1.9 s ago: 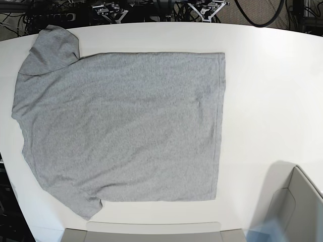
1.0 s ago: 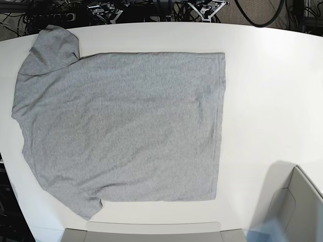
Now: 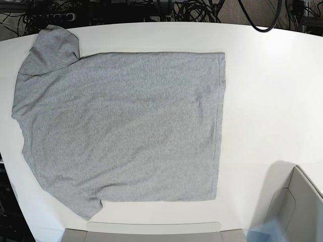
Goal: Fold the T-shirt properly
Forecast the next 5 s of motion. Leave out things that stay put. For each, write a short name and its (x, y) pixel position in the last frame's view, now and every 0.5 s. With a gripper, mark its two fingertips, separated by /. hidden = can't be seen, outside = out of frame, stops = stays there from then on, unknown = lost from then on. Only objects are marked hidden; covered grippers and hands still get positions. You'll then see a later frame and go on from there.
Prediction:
robot's left gripper: (214, 5)/(214, 5) (226, 13)/(223, 13) (227, 20)/(224, 20) (226, 20)/(223, 20) (227, 20)/(224, 20) (227, 20)/(224, 20) (227, 20)/(224, 20) (226, 20)/(223, 20) (227, 21)/(224, 21) (212, 38)/(203, 37) (221, 45)/(216, 47)
robot's right gripper: outside (79, 5)/(76, 5) (42, 20)/(35, 19) (27, 40)/(21, 37) (40, 47)/(35, 43) (36, 44)/(32, 40) (25, 48)/(21, 43) (27, 49)/(24, 43) (49, 53)/(46, 49) (59, 53)/(54, 50) (52, 53)/(47, 50)

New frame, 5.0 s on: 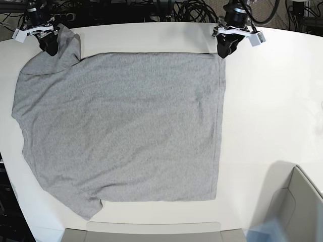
grey T-shirt: (116, 124) (116, 124) (116, 125) (125, 113) (131, 110) (132, 120) (133, 128) (133, 131) stops
robot's left gripper: (221, 45)/(216, 47) (211, 53)/(205, 55) (208, 56)/(208, 56) (220, 44)/(220, 45) (231, 41)/(231, 41) (229, 68)/(229, 68) (228, 96)/(228, 96) (230, 107)/(229, 108) (233, 112)/(230, 114) (236, 104)/(231, 108) (236, 82)/(229, 87)
robot's right gripper: (52, 53)/(47, 50) (55, 53)/(50, 50) (56, 50)/(56, 50) (43, 49)/(43, 49) (34, 57)/(34, 57) (32, 76)/(32, 76) (33, 97)/(32, 97) (42, 111)/(41, 111) (45, 118)/(37, 118) (29, 114)/(18, 113) (28, 92)/(18, 91)

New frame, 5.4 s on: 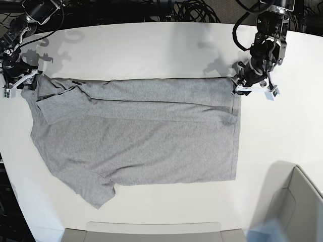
grey T-shirt: (132, 132) (132, 132) (141, 126) (156, 102) (158, 101) (160, 99) (160, 99) (160, 98) (159, 95) stops
robot's left gripper: (238, 84)/(231, 89) (220, 85)/(219, 86) (234, 67)/(234, 68) (255, 46)/(255, 47) (260, 48)/(259, 48) (258, 54)/(252, 57) (255, 84)/(255, 84) (238, 85)/(238, 85) (239, 91)/(239, 91) (239, 91)/(239, 91) (239, 89)/(238, 89)
robot's right gripper: (33, 89)/(23, 87) (38, 90)/(30, 89) (37, 84)/(36, 84) (40, 65)/(39, 65) (40, 57)/(39, 57) (25, 79)/(15, 78) (58, 140)/(48, 141) (101, 136)/(94, 139) (82, 108)/(75, 112) (81, 153)/(71, 157) (98, 149)/(87, 152)

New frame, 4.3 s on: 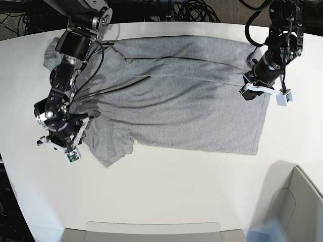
grey T-shirt: (157, 94) (157, 94) (157, 94) (157, 94) (157, 94) (157, 94) (157, 94) (155, 93) (154, 93) (154, 87) (154, 80)
robot's left gripper: (239, 93)/(239, 93) (239, 90)/(239, 90) (238, 89)/(238, 89) (253, 142)/(246, 147) (260, 141)/(252, 142) (251, 141)/(242, 141) (238, 141)/(237, 141) (242, 140)/(241, 140) (253, 132)/(252, 131) (260, 115)/(259, 115) (261, 103)/(260, 102)
robot's right gripper: (76, 141)/(68, 144) (93, 158)/(81, 162) (98, 149)/(87, 151) (108, 149)/(97, 151) (108, 148)/(97, 151) (107, 148)/(96, 150) (104, 148)/(100, 149) (100, 167)/(99, 168) (96, 165)/(94, 165) (86, 147)/(85, 147) (77, 132)/(76, 132)

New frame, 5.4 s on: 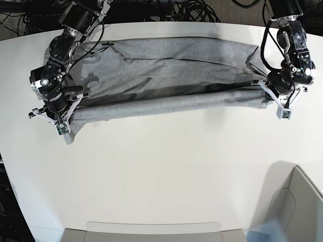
grey T-shirt: (154, 77) (155, 73) (156, 72) (156, 72) (156, 72) (156, 72) (156, 72) (150, 73) (155, 73) (180, 74) (175, 72)
robot's left gripper: (266, 93)/(265, 92) (265, 75)/(264, 74) (268, 73)/(261, 70) (278, 74)/(266, 68) (284, 65)/(272, 63) (284, 79)/(272, 76) (271, 71)/(260, 69) (247, 71)/(237, 69) (240, 69)/(239, 69) (279, 58)/(278, 58) (288, 63)/(286, 63)
robot's right gripper: (64, 123)/(63, 123) (65, 99)/(64, 99) (70, 85)/(66, 86) (72, 85)/(61, 87) (72, 85)/(61, 88) (72, 86)/(61, 88) stops

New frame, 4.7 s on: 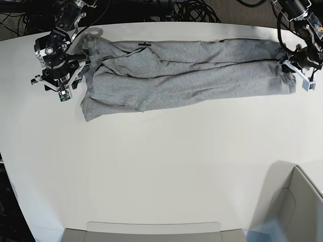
grey T-shirt: (180, 73) (172, 71) (166, 70) (162, 71) (160, 71) (160, 71) (160, 71) (160, 71) (161, 71) (160, 71) (155, 74)
robot's left gripper: (282, 58)/(280, 58) (282, 69)/(280, 69) (241, 59)/(239, 58) (210, 66)/(208, 65) (200, 66)/(198, 65) (200, 63)/(192, 60) (214, 71)/(214, 71) (226, 68)/(226, 68) (226, 68)/(226, 68) (219, 62)/(218, 61) (216, 60)/(216, 60)
robot's right gripper: (71, 88)/(59, 90) (71, 88)/(59, 90) (71, 88)/(59, 90) (73, 85)/(61, 88) (73, 85)/(61, 88) (73, 85)/(61, 88) (72, 95)/(60, 98) (80, 88)/(68, 90) (73, 81)/(63, 82) (112, 80)/(103, 82) (118, 81)/(116, 82)

